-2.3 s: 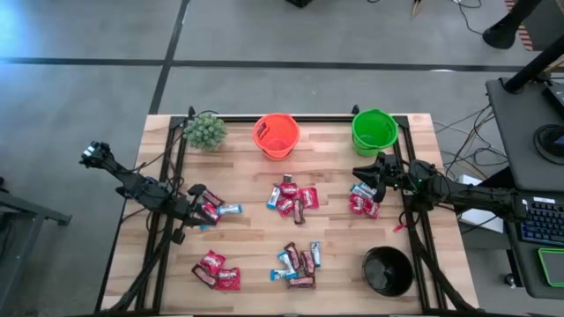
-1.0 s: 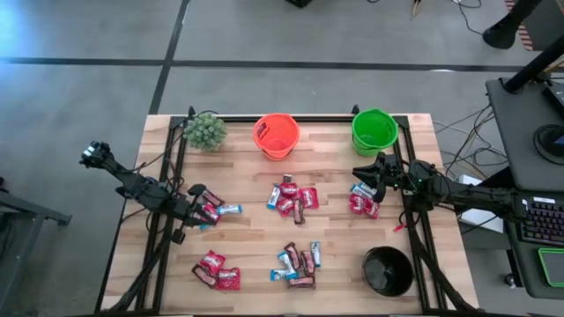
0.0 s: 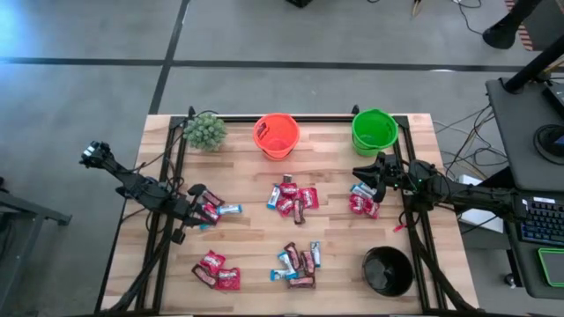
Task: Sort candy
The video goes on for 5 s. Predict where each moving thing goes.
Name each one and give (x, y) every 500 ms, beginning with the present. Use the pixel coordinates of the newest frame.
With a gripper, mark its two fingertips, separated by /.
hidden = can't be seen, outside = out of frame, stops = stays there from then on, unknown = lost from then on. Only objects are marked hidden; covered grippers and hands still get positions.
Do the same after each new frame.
robot's left gripper: (216, 224)/(216, 224) (216, 224)/(216, 224) (216, 225)/(216, 225) (215, 228)/(215, 228) (217, 221)/(217, 221) (219, 204)/(219, 204) (218, 190)/(218, 190) (216, 178)/(216, 178) (219, 181)/(219, 181) stops

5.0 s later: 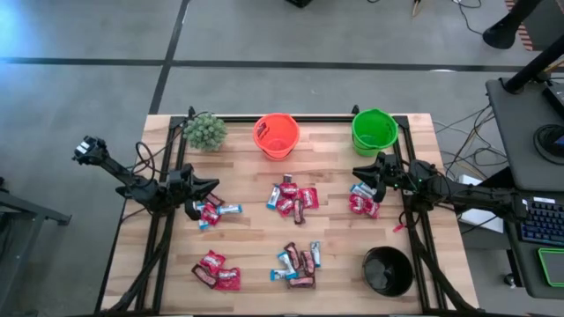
robot's left gripper: (220, 182)/(220, 182) (220, 182)/(220, 182) (220, 182)/(220, 182) (219, 180)/(219, 180) (217, 175)/(217, 175) (213, 163)/(213, 163) (212, 154)/(214, 160) (215, 153)/(218, 161) (216, 153)/(219, 161) (217, 154)/(220, 162) (219, 156)/(222, 165)
robot's right gripper: (351, 174)/(351, 171) (351, 172)/(351, 170) (352, 170)/(352, 167) (354, 166)/(354, 164) (352, 165)/(352, 163) (347, 155)/(348, 153) (337, 160)/(337, 157) (329, 166)/(328, 163) (318, 166)/(318, 162) (316, 179)/(315, 175) (326, 183)/(324, 174)

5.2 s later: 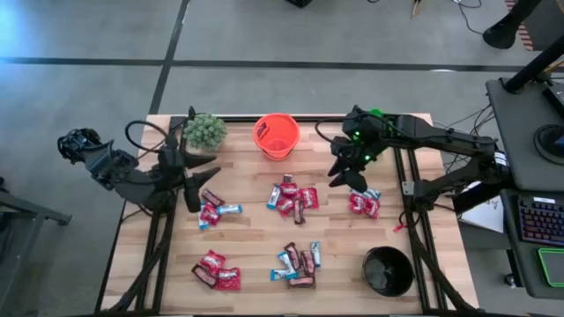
blue and silver candy bar: (229, 210) (229, 210) (229, 210) (229, 210) (229, 210) (229, 210) (229, 210) (229, 210) (229, 210) (230, 210) (236, 191)
robot's left gripper: (218, 159)/(222, 168) (213, 168)/(217, 179) (203, 173)/(205, 184) (208, 180)/(210, 190) (222, 189)/(223, 198) (222, 198)/(223, 206) (227, 203)/(227, 211) (231, 203)/(231, 211) (230, 205)/(230, 213) (228, 210)/(228, 211) (238, 209)/(238, 209)

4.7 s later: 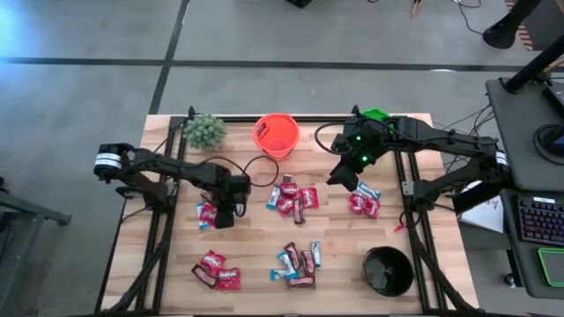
blue and silver candy bar: (230, 210) (239, 178) (248, 147) (261, 139) (276, 145) stops
robot's left gripper: (230, 212)/(230, 212) (247, 198)/(247, 198) (256, 152)/(256, 152) (265, 130)/(266, 132) (274, 119)/(276, 127) (269, 121)/(271, 129) (259, 127)/(260, 136) (242, 132)/(241, 142) (224, 150)/(223, 160) stops
robot's right gripper: (328, 183)/(330, 176) (328, 183)/(330, 176) (330, 184)/(332, 177) (330, 184)/(332, 177) (332, 184)/(334, 177) (336, 181)/(338, 172) (343, 176)/(348, 168) (344, 183)/(350, 176) (353, 191)/(361, 186) (351, 199)/(360, 195) (352, 204)/(361, 201)

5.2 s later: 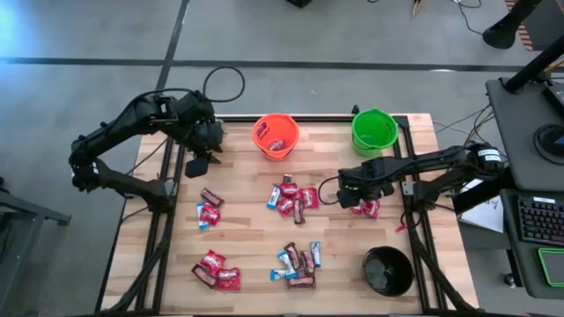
red candy packet: (357, 203) (357, 203) (359, 204) (359, 205) (356, 195) (358, 171) (367, 141) (379, 123) (374, 130) (369, 137) (368, 138)
robot's right gripper: (353, 203)/(362, 200) (355, 203)/(364, 201) (352, 204)/(361, 202) (356, 205)/(357, 205) (342, 199)/(342, 199) (355, 167)/(355, 167) (362, 138)/(362, 138) (376, 120)/(377, 120) (376, 121)/(378, 120) (375, 121)/(380, 118) (370, 125)/(375, 123)

